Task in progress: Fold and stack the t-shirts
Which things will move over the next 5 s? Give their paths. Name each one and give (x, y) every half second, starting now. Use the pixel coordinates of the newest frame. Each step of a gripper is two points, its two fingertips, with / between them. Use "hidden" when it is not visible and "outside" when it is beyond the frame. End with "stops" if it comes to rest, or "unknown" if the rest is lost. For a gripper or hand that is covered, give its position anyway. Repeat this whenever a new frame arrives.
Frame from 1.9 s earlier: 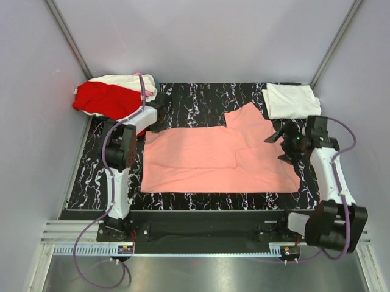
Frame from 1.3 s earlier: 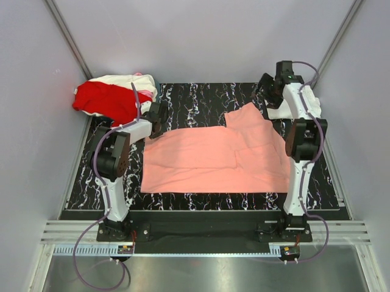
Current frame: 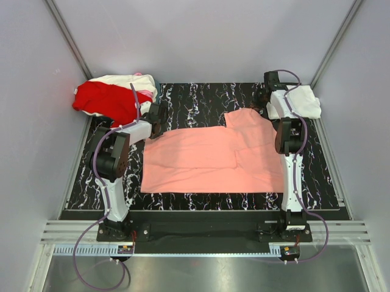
salmon pink t-shirt: (222, 156) (222, 156) (220, 158) (220, 164) (219, 168) (219, 170) (219, 170) (217, 169) (208, 155) (209, 149) (215, 155)
robot's left gripper: (156, 134)/(156, 134) (156, 134)/(156, 134) (154, 126)/(154, 126) (152, 139)/(152, 139) (148, 146)/(148, 146) (143, 156)/(144, 156) (130, 163)/(142, 160) (145, 166)/(156, 164) (157, 168)/(164, 168) (192, 186)/(199, 185) (207, 206)/(215, 205)
robot's right gripper: (249, 108)/(249, 108) (259, 105)/(259, 105) (264, 116)/(264, 116) (271, 128)/(271, 128) (276, 145)/(276, 145) (280, 161)/(280, 161) (274, 160)/(287, 172) (259, 168)/(271, 179) (249, 128)/(259, 137) (213, 105)/(222, 113) (216, 94)/(226, 102)

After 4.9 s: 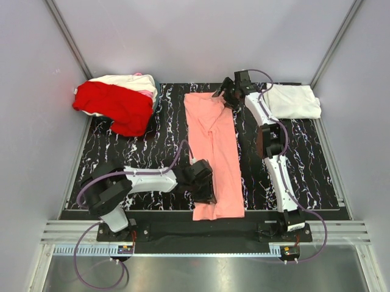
salmon pink t-shirt: (216, 155) (213, 155) (213, 155) (213, 155) (211, 148) (209, 143) stops
robot's left gripper: (209, 203)/(215, 202) (189, 206)/(204, 206) (186, 160)/(199, 159) (192, 153)/(202, 152) (193, 145)/(203, 143) (184, 140)/(196, 139) (177, 134)/(191, 132) (172, 155)/(187, 155) (166, 184)/(178, 183) (175, 187)/(185, 185) (179, 185)/(188, 183)
robot's right gripper: (214, 97)/(224, 106) (222, 88)/(233, 97) (228, 92)/(243, 100) (214, 138)/(229, 143) (209, 133)/(224, 137) (220, 130)/(237, 132) (237, 116)/(258, 118) (232, 133)/(253, 133) (236, 182)/(253, 191) (228, 187)/(241, 195) (224, 187)/(239, 195)

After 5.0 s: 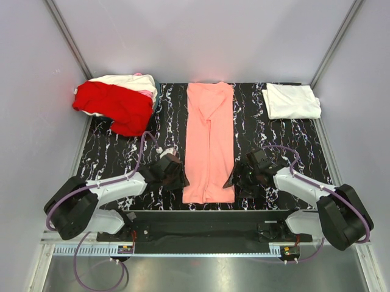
salmon pink t-shirt: (209, 143) (209, 143) (209, 143) (209, 143) (209, 144) (210, 144) (210, 128) (210, 124) stops
robot's left gripper: (179, 185)/(188, 183) (181, 185)/(190, 183) (181, 196)/(189, 194) (181, 200)/(190, 198) (186, 199)/(186, 199) (191, 195)/(191, 195) (190, 158)/(190, 158) (189, 135)/(189, 135) (189, 131)/(189, 131) (188, 127)/(189, 127) (180, 115)/(189, 112)
robot's right gripper: (224, 187)/(239, 195) (224, 187)/(239, 195) (224, 191)/(237, 197) (226, 194)/(236, 198) (231, 197)/(231, 197) (234, 193)/(234, 193) (232, 156)/(232, 156) (231, 134)/(231, 134) (232, 130)/(232, 130) (230, 128)/(230, 128) (234, 115)/(242, 120)

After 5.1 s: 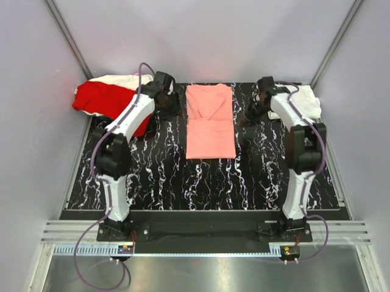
salmon pink t-shirt: (210, 122) (210, 122) (210, 122) (210, 122) (210, 122) (210, 122) (210, 122) (210, 128) (210, 145) (210, 156) (211, 152)
robot's left gripper: (175, 120)/(184, 117) (193, 156)/(199, 154) (193, 161)/(198, 160) (178, 159)/(190, 156) (179, 163)/(189, 160) (181, 160)/(190, 157) (187, 158)/(190, 156) (189, 160)/(189, 160) (190, 180)/(190, 180) (180, 191)/(180, 191) (181, 166)/(182, 166)
robot's right gripper: (237, 125)/(239, 127) (222, 156)/(222, 156) (229, 157)/(229, 157) (236, 154)/(243, 160) (236, 155)/(243, 160) (231, 154)/(237, 159) (233, 156)/(235, 157) (235, 159)/(235, 159) (237, 179)/(237, 179) (240, 187)/(240, 187) (239, 167)/(239, 167)

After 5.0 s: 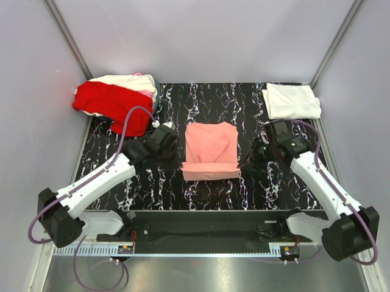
salmon pink t-shirt: (211, 151) (213, 146) (215, 136) (216, 134) (216, 134) (216, 134) (216, 134) (216, 135) (216, 137) (211, 137) (205, 136)
robot's left gripper: (181, 165)/(181, 165) (184, 141)/(185, 141) (179, 118)/(187, 115) (177, 131)/(186, 127) (183, 135)/(192, 131) (187, 112)/(194, 110) (187, 117)/(193, 115) (190, 119)/(194, 117) (195, 120)/(195, 120) (193, 106)/(193, 106) (170, 127)/(177, 126)
robot's right gripper: (239, 167)/(239, 167) (242, 144)/(242, 144) (231, 101)/(243, 112) (231, 110)/(243, 121) (232, 122)/(242, 130) (235, 139)/(247, 147) (223, 162)/(235, 170) (220, 164)/(232, 171) (219, 162)/(231, 169) stops

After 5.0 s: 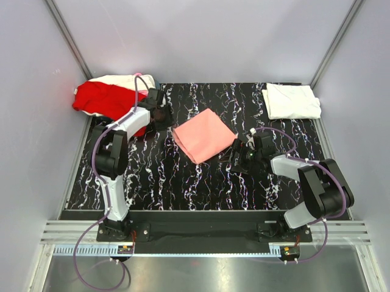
salmon pink t-shirt: (204, 136) (204, 136) (205, 136) (206, 136) (207, 139) (207, 139) (207, 139) (211, 136) (249, 117) (270, 107) (278, 103)
robot's left gripper: (168, 129)/(176, 126) (161, 140)/(171, 136) (174, 140)/(179, 137) (180, 133)/(184, 131) (182, 119)/(189, 117) (166, 116)/(175, 113) (143, 139)/(154, 136) (132, 163)/(145, 161) (129, 161)/(143, 159) stops
robot's right gripper: (220, 161)/(232, 169) (223, 153)/(236, 160) (234, 110)/(247, 119) (224, 129)/(236, 140) (223, 136)/(236, 147) (235, 129)/(247, 141) (230, 130)/(235, 137) (234, 131)/(234, 131) (264, 102)/(264, 102) (281, 88)/(281, 88) (295, 82)/(295, 82)

